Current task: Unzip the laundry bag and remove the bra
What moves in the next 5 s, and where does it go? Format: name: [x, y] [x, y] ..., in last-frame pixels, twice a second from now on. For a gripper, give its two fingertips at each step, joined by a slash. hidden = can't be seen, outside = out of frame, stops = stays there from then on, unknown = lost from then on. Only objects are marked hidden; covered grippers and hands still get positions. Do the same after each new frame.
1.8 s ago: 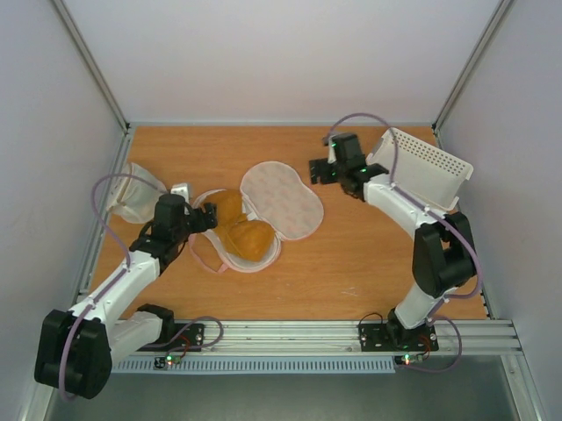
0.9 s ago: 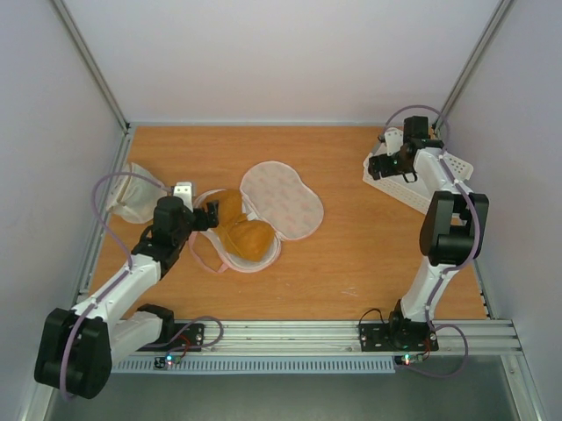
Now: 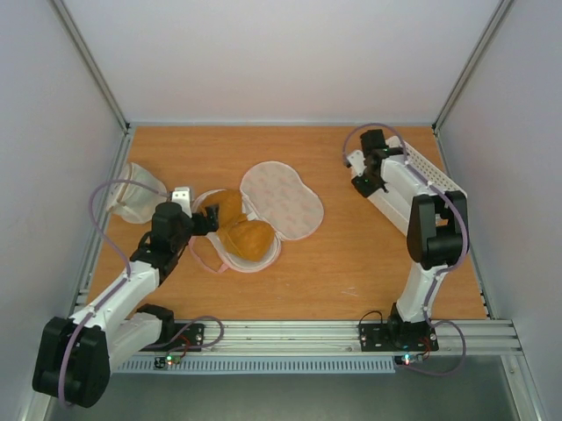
white perforated plastic basket: [409, 186] [366, 222] [346, 259] [336, 266] [333, 243] [336, 233] [332, 255] stops
pink mesh laundry bag: [258, 217] [258, 217] [255, 223] [251, 226] [245, 214] [241, 210] stops
orange bra: [238, 225] [238, 225] [231, 228] [224, 230] [223, 222] [221, 218] stops
robot's left gripper: [188, 206]/[218, 206] [188, 210]/[217, 210] [187, 210]/[216, 209] [189, 211]/[217, 210] [189, 212]/[217, 211] [188, 213]/[217, 212] [188, 213]/[217, 212] [187, 213]/[216, 211] [169, 182]/[197, 177] [187, 185]/[210, 188] [195, 193]/[212, 197]
robot's right gripper: [364, 177]/[365, 177] [326, 222]/[326, 222] [308, 289]/[308, 289] [301, 295]/[301, 295] [300, 273]/[300, 272] [304, 256]/[304, 256] [298, 286]/[298, 286] [283, 284]/[290, 249] [244, 173]/[271, 163] [226, 217]/[250, 211] [226, 221]/[246, 216]

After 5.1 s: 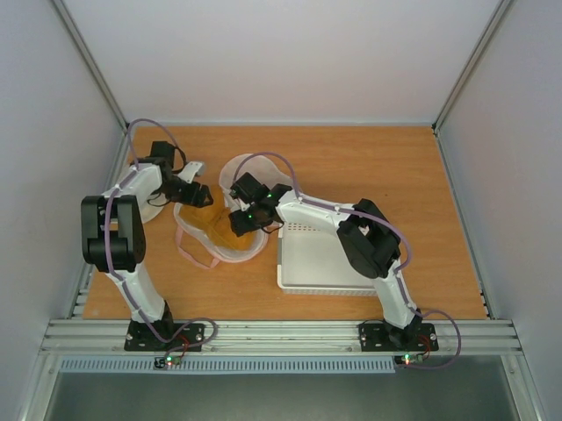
orange bra: [219, 218] [219, 211] [221, 199] [253, 180] [309, 217] [321, 244] [326, 255] [329, 260] stops
robot's left gripper: [196, 197]/[213, 201] [203, 192]/[203, 192] [202, 184]/[202, 184] [225, 173]/[225, 173] [284, 212]/[284, 212] [302, 241]/[302, 241] [307, 246]/[307, 246] [303, 249]/[305, 250] [302, 241]/[312, 246] [255, 185]/[275, 196] [180, 216]/[203, 200]
robot's right gripper: [227, 220]/[244, 216] [233, 212]/[238, 211] [236, 193]/[240, 192] [272, 162]/[277, 160] [330, 188]/[335, 187] [341, 229]/[347, 228] [342, 241]/[349, 240] [342, 239]/[362, 235] [327, 207]/[360, 203] [309, 132]/[344, 133] [295, 140]/[321, 143]

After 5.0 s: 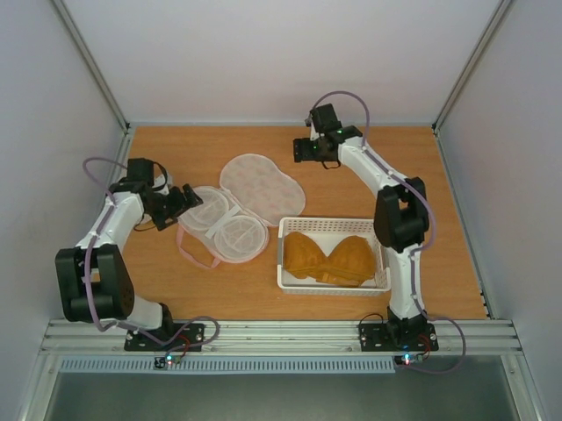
robot's left gripper: [179, 217]/[202, 201] [181, 235]/[200, 216] [193, 229]/[210, 212] [195, 228]/[210, 213] [201, 220]/[210, 210] [207, 215]/[214, 208] [206, 214]/[212, 207] [189, 210]/[198, 200] [185, 210]/[194, 200] [178, 196]/[195, 180] [169, 187]/[195, 182]
robot's right gripper: [293, 143]/[318, 146] [280, 169]/[299, 169] [270, 172]/[282, 171] [276, 170]/[276, 170] [255, 160]/[255, 160] [230, 178]/[230, 178] [228, 206]/[228, 206] [213, 223]/[223, 210] [212, 206]/[224, 191] [228, 195]/[252, 182] [342, 136]/[373, 139]

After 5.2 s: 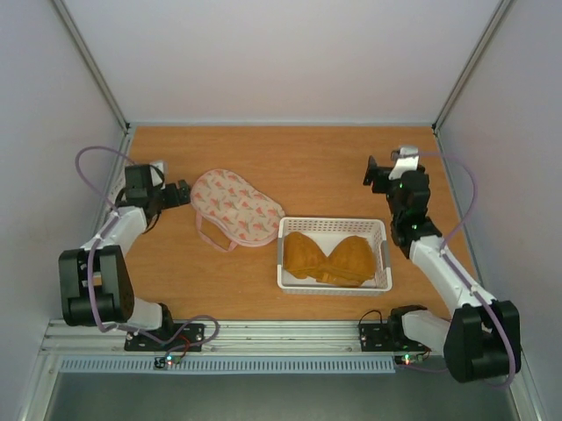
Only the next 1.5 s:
robot's left gripper: [163, 192]/[191, 188] [168, 199]/[198, 200] [169, 192]/[199, 193] [169, 192]/[199, 193]
robot's right gripper: [375, 149]/[408, 155] [385, 172]/[415, 177] [376, 185]/[406, 190] [375, 183]/[405, 186]

